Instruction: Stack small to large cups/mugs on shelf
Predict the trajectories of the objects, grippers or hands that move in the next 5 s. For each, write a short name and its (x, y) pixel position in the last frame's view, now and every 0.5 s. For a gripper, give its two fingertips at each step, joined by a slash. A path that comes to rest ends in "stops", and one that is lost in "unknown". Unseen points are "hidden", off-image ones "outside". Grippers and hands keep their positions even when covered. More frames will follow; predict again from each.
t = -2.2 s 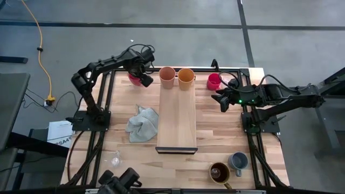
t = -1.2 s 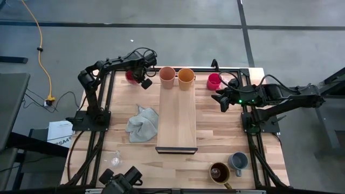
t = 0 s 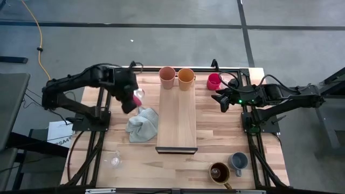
pink mug with white handle: (135, 100) (146, 102) (157, 104) (168, 107) (169, 102) (169, 99) stops
robot's left gripper: (133, 104)/(133, 104) (155, 104)/(155, 104) (164, 106)/(165, 106) (165, 105)/(165, 106) (165, 102)/(165, 106) (169, 99)/(169, 106) (159, 90)/(159, 91) (147, 99)/(147, 99) (139, 103)/(139, 103) (147, 110)/(147, 110) (150, 113)/(150, 113)
robot's right gripper: (211, 96)/(215, 92) (211, 96)/(215, 92) (211, 96)/(215, 92) (211, 96)/(215, 92) (211, 96)/(215, 92) (211, 96)/(215, 92) (202, 104)/(206, 99) (184, 102)/(185, 101) (180, 101)/(180, 101) (177, 104)/(177, 104) (176, 108)/(176, 108)

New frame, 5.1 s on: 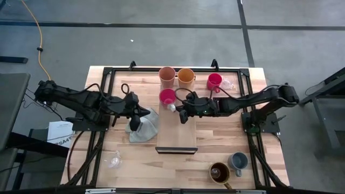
pink mug with white handle: (168, 99) (167, 99) (167, 99) (168, 94) (169, 99) (169, 99) (167, 95) (167, 94) stops
robot's left gripper: (150, 113)/(150, 113) (150, 113)/(150, 113) (150, 112)/(150, 112) (149, 112)/(149, 112) (149, 113)/(149, 113) (149, 113)/(149, 113) (149, 113)/(149, 113) (148, 113)/(148, 113) (147, 106)/(147, 106) (139, 93)/(139, 93) (140, 89)/(140, 89)
robot's right gripper: (175, 108)/(175, 108) (172, 109)/(172, 109) (169, 108)/(169, 108) (169, 103)/(169, 103) (177, 113)/(177, 113) (172, 110)/(172, 110) (172, 101)/(172, 101) (173, 110)/(173, 110) (189, 97)/(189, 97) (209, 82)/(210, 79) (211, 87)/(212, 81)

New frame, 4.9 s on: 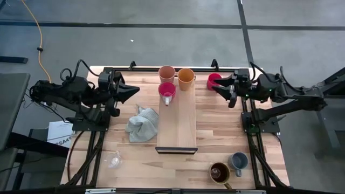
brown mug: (219, 174) (219, 174) (219, 174) (219, 174) (219, 174) (219, 174) (217, 169) (206, 151) (196, 133) (189, 114) (193, 100)
robot's left gripper: (140, 89)/(140, 89) (142, 94)/(142, 94) (142, 93)/(143, 98) (142, 92)/(143, 98) (142, 91)/(143, 97) (142, 91)/(143, 97) (142, 91)/(143, 97) (142, 91)/(143, 97) (142, 91)/(143, 97) (140, 89)/(140, 94) (139, 88)/(139, 94)
robot's right gripper: (212, 87)/(213, 81) (206, 107)/(206, 104) (223, 164)/(227, 161) outside/(242, 191) (226, 190)/(233, 183) (227, 186)/(230, 183) (225, 184)/(229, 180) (228, 184)/(229, 183) (213, 167)/(213, 166) (200, 122)/(200, 121) (199, 109)/(199, 109)

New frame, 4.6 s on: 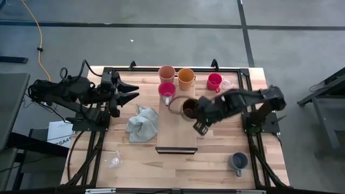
brown mug: (191, 110) (193, 98) (191, 97) (189, 97) (186, 96) stops
robot's left gripper: (139, 88)/(139, 93) (139, 88)/(139, 93) (139, 88)/(139, 93) (139, 88)/(139, 93) (139, 88)/(139, 94) (139, 88)/(139, 94) (139, 88)/(139, 94) (139, 92)/(140, 97) (140, 95)/(140, 100) (147, 99)/(147, 104) (149, 96)/(148, 101)
robot's right gripper: (202, 119)/(203, 118) (199, 109)/(200, 109) (196, 109)/(196, 108) (191, 107)/(193, 107) (189, 106)/(193, 105) (191, 104)/(196, 103) (194, 102)/(199, 100) (211, 106)/(215, 102) (223, 112)/(227, 109) (220, 99)/(220, 95) (221, 97)/(221, 92)

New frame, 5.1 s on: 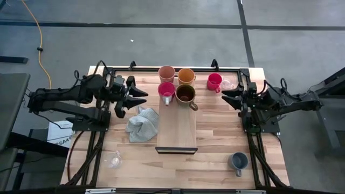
blue-gray mug: (238, 162) (238, 162) (238, 162) (238, 162) (238, 162) (238, 162) (238, 162) (238, 161) (234, 153) (206, 132) (189, 127)
robot's left gripper: (148, 95)/(147, 100) (144, 91)/(142, 96) (144, 88)/(143, 92) (145, 88)/(145, 93) (145, 90)/(145, 95) (145, 90)/(145, 95) (145, 90)/(145, 95) (145, 90)/(145, 95) (145, 90)/(145, 95) (145, 95)/(144, 100) (145, 97)/(144, 102)
robot's right gripper: (221, 97)/(221, 92) (219, 97)/(219, 93) (216, 116)/(215, 112) (235, 154)/(234, 151) (242, 159)/(243, 156) (240, 158)/(242, 152) (242, 157)/(245, 149) (240, 155)/(241, 154) (239, 147)/(239, 147) (208, 119)/(208, 119) (193, 120)/(193, 120)

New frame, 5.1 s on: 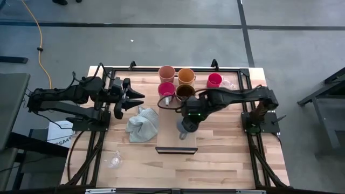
blue-gray mug: (186, 126) (185, 123) (185, 120) (184, 120) (184, 119) (184, 119) (184, 119) (184, 119) (181, 120) (177, 122) (177, 122)
robot's right gripper: (193, 119)/(193, 119) (193, 117)/(193, 117) (192, 116)/(192, 116) (191, 116)/(193, 114) (188, 113)/(191, 111) (191, 115)/(193, 112) (202, 125)/(202, 125) (194, 120)/(194, 120) (188, 115)/(188, 115) (187, 117)/(187, 117) (188, 127)/(188, 127)

